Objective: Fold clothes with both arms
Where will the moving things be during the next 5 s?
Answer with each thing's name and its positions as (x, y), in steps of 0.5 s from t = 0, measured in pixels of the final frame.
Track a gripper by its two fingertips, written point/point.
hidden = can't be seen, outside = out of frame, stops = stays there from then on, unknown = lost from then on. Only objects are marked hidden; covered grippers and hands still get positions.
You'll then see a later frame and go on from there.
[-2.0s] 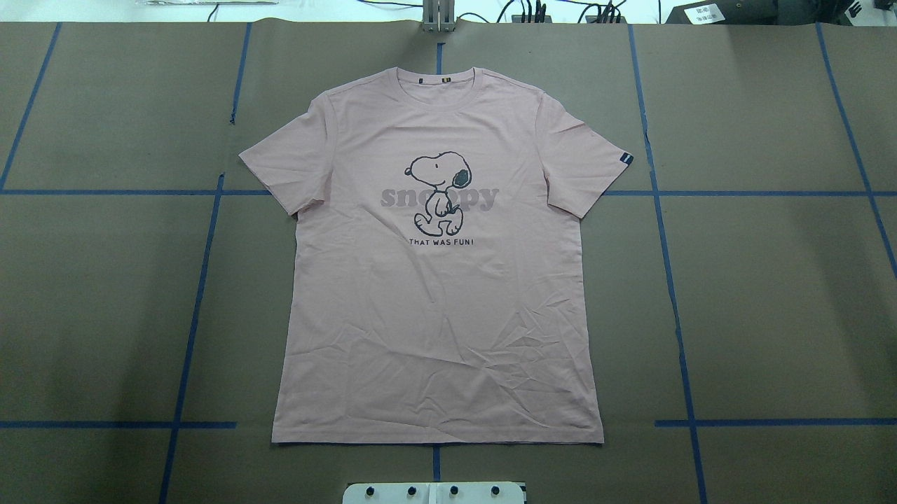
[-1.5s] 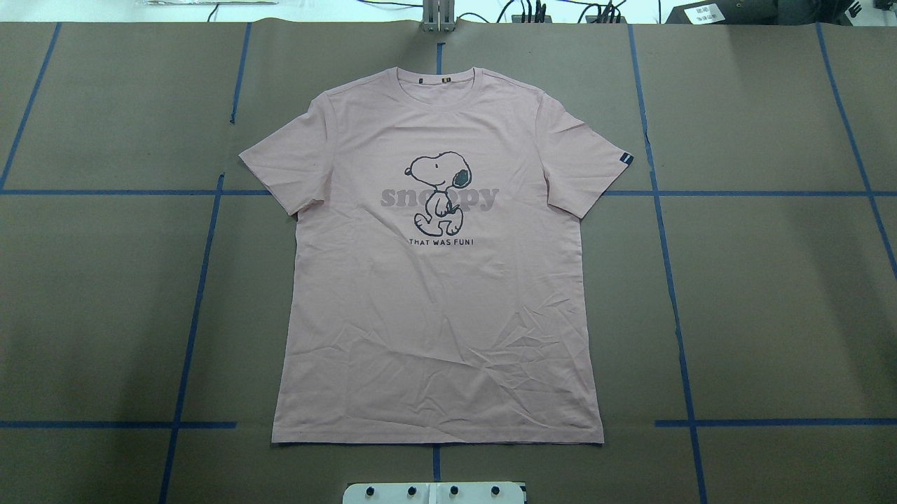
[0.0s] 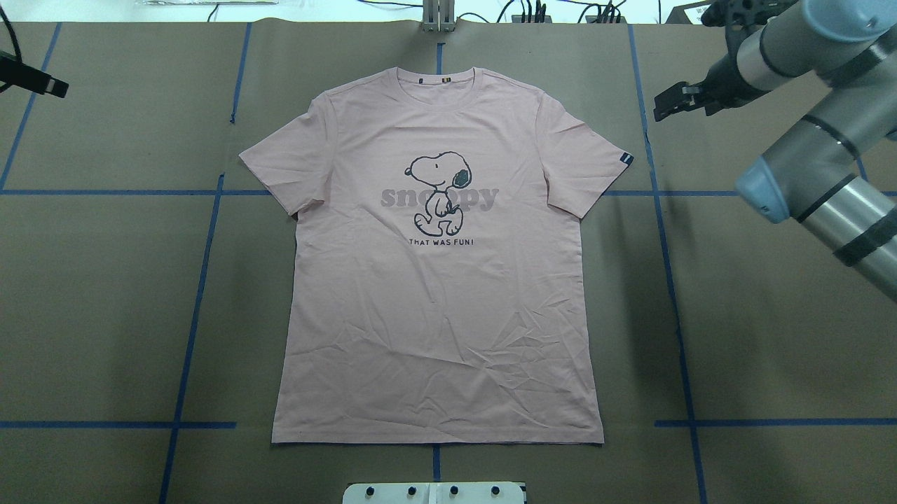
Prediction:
robot's left gripper: (18, 69)/(65, 91) (80, 70)/(131, 82) (88, 66)/(139, 77) (89, 65)/(140, 76) (89, 66)/(139, 76) (89, 65)/(140, 76) (86, 66)/(138, 77) (85, 67)/(136, 77) (86, 66)/(137, 76) (94, 68)/(145, 74) (153, 101)/(205, 99)
robot's right gripper: (658, 116)/(705, 110) (615, 142)/(659, 138) (608, 160)/(651, 155) (607, 160)/(646, 156) (610, 158)/(635, 155) (613, 150)/(614, 149) (582, 131)/(583, 131) (523, 106)/(523, 106) (503, 106)/(505, 106) (478, 110)/(517, 110) (487, 143)/(536, 155)

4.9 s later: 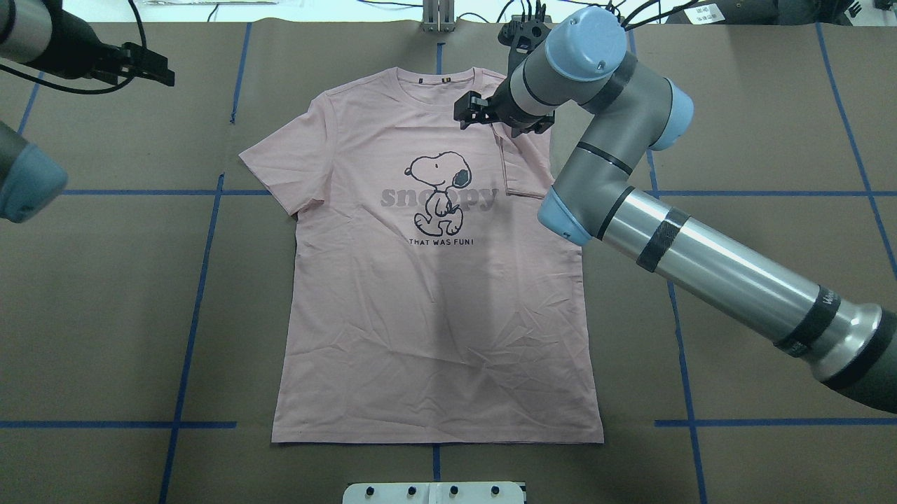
robot's left gripper: (142, 93)/(195, 93) (195, 131)/(244, 125) (219, 146)/(264, 141) (226, 150)/(269, 146) (232, 153)/(268, 150) (234, 156)/(268, 153) (255, 154)/(257, 154) (284, 144)/(285, 144) (353, 121)/(353, 120) (384, 130)/(389, 129) (384, 140)/(420, 127)
robot's right gripper: (476, 139)/(524, 149) (544, 144)/(599, 153) (562, 146)/(619, 150) (562, 146)/(619, 150) (561, 147)/(618, 151) (561, 146)/(618, 151) (561, 146)/(618, 151) (562, 146)/(618, 151) (565, 148)/(622, 153) (567, 151)/(623, 155) (564, 166)/(621, 171)

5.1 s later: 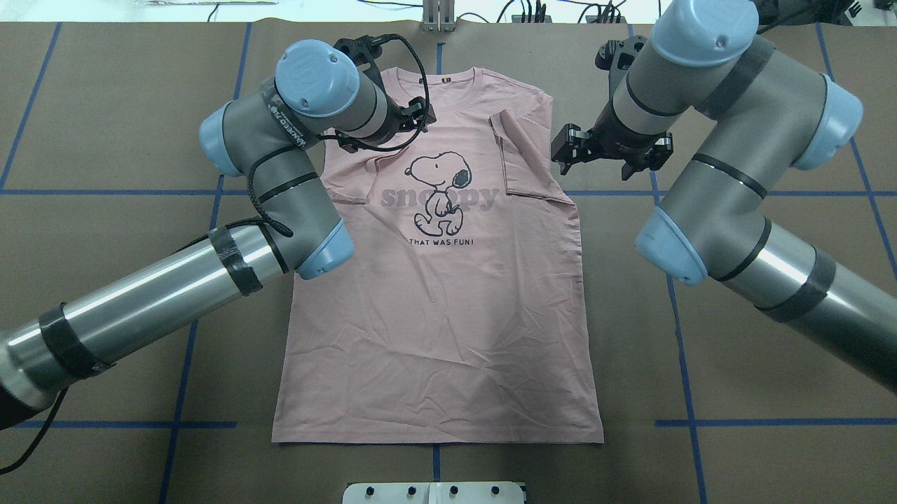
robot's left gripper: (379, 144)/(420, 129) (331, 205)/(381, 190) (281, 275)/(334, 263) (271, 284)/(325, 272) (274, 285)/(328, 274) (274, 286)/(329, 275) (275, 287)/(329, 276) (276, 289)/(331, 278) (253, 333)/(308, 319) (254, 406)/(309, 388) (251, 424)/(306, 406)
robot's right gripper: (565, 173)/(621, 177) (563, 250)/(620, 258) (553, 355)/(607, 366) (561, 409)/(616, 418) (562, 416)/(617, 424) (566, 420)/(617, 428) (580, 422)/(600, 425) (587, 420)/(588, 420) (586, 414)/(587, 415) stops

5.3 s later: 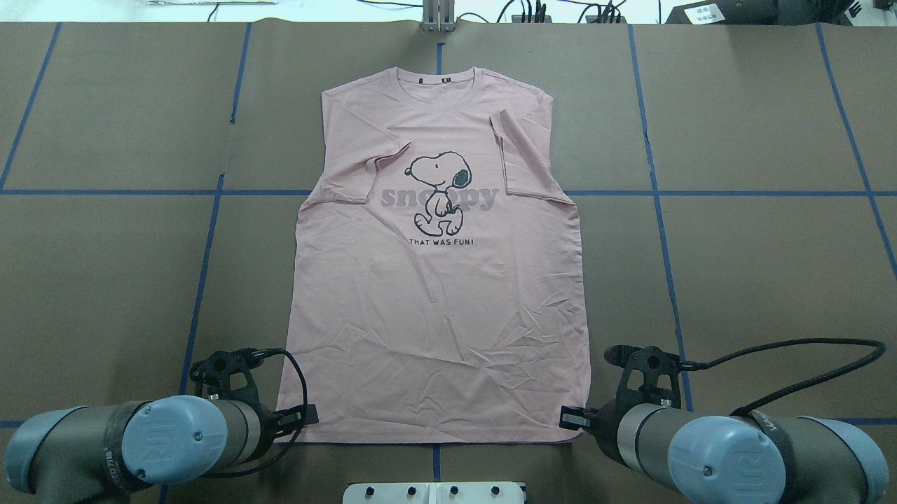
pink Snoopy T-shirt: (439, 266) (439, 266) (439, 266) (439, 266) (438, 267) (438, 273) (442, 310) (445, 336) (443, 308) (440, 274) (438, 249)
robot's left gripper: (250, 434)/(305, 417) (253, 437)/(306, 422) (259, 437)/(303, 424) (271, 434)/(297, 427) (286, 431)/(287, 431) (283, 441)/(284, 441) (261, 495)/(262, 495) outside (280, 395)/(281, 395) (274, 297)/(275, 297) (278, 207)/(279, 207)
robot's right gripper: (580, 414)/(581, 415) (580, 414)/(581, 414) (582, 415)/(583, 415) (583, 415)/(584, 415) (584, 414)/(585, 414) (586, 427)/(587, 428) (617, 491)/(618, 491) outside (582, 372)/(584, 372) (577, 238)/(577, 238) (562, 161)/(563, 161)

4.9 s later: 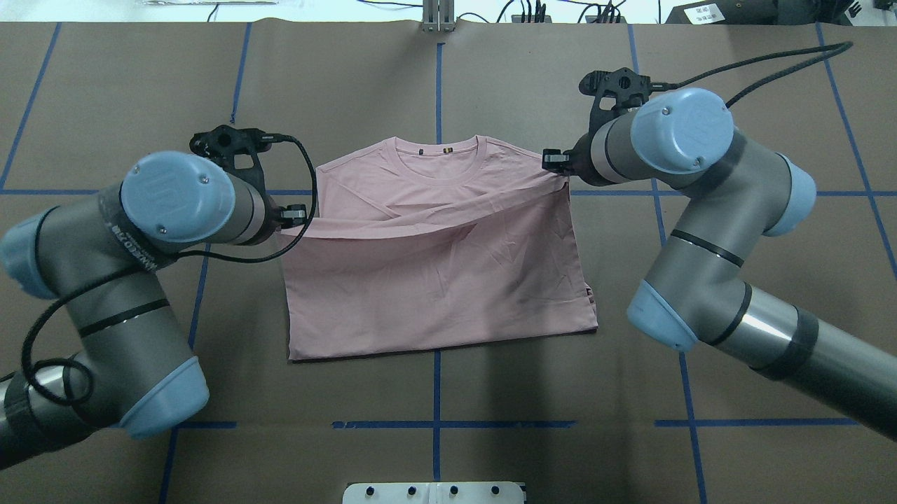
pink Snoopy T-shirt: (439, 252) (434, 234) stops
robot's left gripper: (276, 221)/(277, 221) (273, 168)/(274, 168) (276, 161)/(277, 160) (283, 153)/(284, 153) (287, 152)/(291, 152) (276, 158)/(324, 149) (285, 161)/(336, 149) stops
robot's right gripper: (564, 169)/(565, 169) (566, 143)/(567, 143) (565, 127)/(566, 127) (557, 125)/(558, 125) (554, 130)/(557, 130) (535, 150)/(571, 157) (555, 214)/(602, 226) (551, 252)/(599, 263) (551, 269)/(598, 279) (552, 275)/(597, 284) (568, 284)/(586, 288)

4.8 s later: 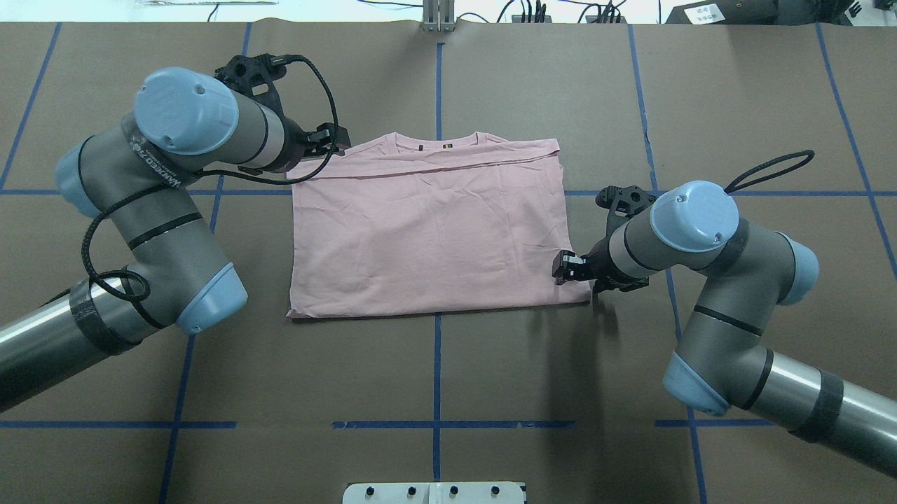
pink Snoopy T-shirt: (435, 228) (435, 228) (443, 239) (513, 322) (524, 350) stops
robot's left gripper: (289, 164)/(340, 149) (290, 163)/(341, 148) (291, 164)/(343, 149) (299, 179)/(351, 165) (311, 199)/(363, 187) (337, 309)/(391, 288) (329, 366)/(382, 342) (327, 373)/(378, 350) (330, 369)/(379, 347) (333, 363)/(381, 341) (339, 358)/(381, 339)
robot's right gripper: (560, 280)/(594, 287) (577, 286)/(578, 286) (601, 328)/(602, 328) (635, 450)/(636, 450) outside (571, 370)/(625, 388) (567, 300)/(619, 323) stops

